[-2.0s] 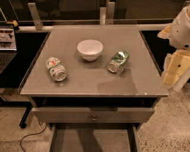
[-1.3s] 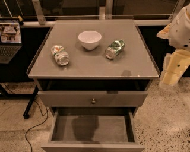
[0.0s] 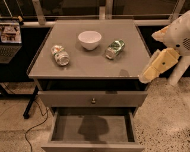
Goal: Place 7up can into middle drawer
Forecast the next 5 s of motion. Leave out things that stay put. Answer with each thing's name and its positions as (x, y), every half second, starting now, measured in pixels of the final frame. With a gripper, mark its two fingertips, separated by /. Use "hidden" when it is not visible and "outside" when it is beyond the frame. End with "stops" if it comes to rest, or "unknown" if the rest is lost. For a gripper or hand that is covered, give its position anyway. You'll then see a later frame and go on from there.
robot gripper: (143, 81)/(152, 36) (128, 71)/(142, 33) (119, 69)/(134, 32) (113, 70)/(128, 31) (90, 66)/(104, 27) (87, 66)/(102, 28) (82, 66)/(97, 29) (76, 64)/(90, 31) (70, 63)/(84, 32) (66, 58)/(83, 29) (64, 53)/(82, 26)

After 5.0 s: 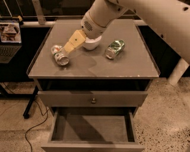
robot gripper: (64, 53)/(82, 26) (63, 52)/(82, 26) (59, 53)/(79, 26) (53, 55)/(73, 28) (47, 56)/(68, 28) (43, 58)/(64, 30) (40, 60)/(61, 31) (42, 61)/(61, 33) (43, 61)/(62, 35) (42, 63)/(61, 38) (40, 65)/(60, 40)

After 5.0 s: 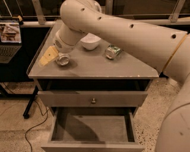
white and green 7up can: (60, 55) (60, 55) (60, 55) (59, 55) (57, 56) (56, 56) (56, 56) (56, 55) (55, 54) (55, 50) (57, 47)
robot gripper: (40, 65)/(60, 40) (39, 66)/(59, 41) (39, 67)/(59, 43) (41, 68)/(59, 45) (46, 67)/(59, 50) (49, 66)/(60, 53) (51, 66)/(60, 53) (52, 65)/(60, 53) (53, 64)/(61, 52) (55, 61)/(62, 48) (59, 59)/(66, 46)

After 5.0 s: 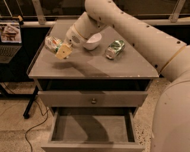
white and green 7up can: (57, 47) (61, 48) (63, 50) (66, 53) (69, 57) (74, 63) (78, 69) (80, 80) (79, 81) (77, 91) (77, 100)
robot gripper: (59, 59)/(66, 46) (67, 61)/(71, 47) (69, 62)/(74, 49) (71, 67)/(76, 53) (72, 72)/(79, 58) (75, 79)/(83, 64) (78, 87)/(87, 71) (79, 97)/(88, 81) (77, 99)/(86, 83) (75, 109)/(85, 93) (75, 118)/(84, 102)

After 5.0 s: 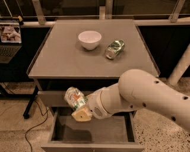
white and green 7up can: (77, 100) (77, 106) (77, 108) (77, 109) (81, 111) (83, 114) (85, 117) (86, 119) (87, 121) (89, 123) (90, 124)
robot gripper: (75, 118)/(84, 102) (76, 122)/(85, 107) (75, 123)/(84, 109) (76, 125)/(85, 110) (79, 127)/(88, 113) (81, 129)/(90, 115) (82, 131)/(91, 118) (83, 132)/(93, 120) (84, 133)/(94, 122) (85, 134)/(94, 124) (86, 135)/(95, 125)

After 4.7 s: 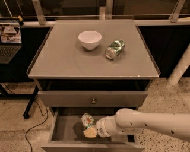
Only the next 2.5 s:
white and green 7up can: (89, 123) (90, 125) (92, 126) stops

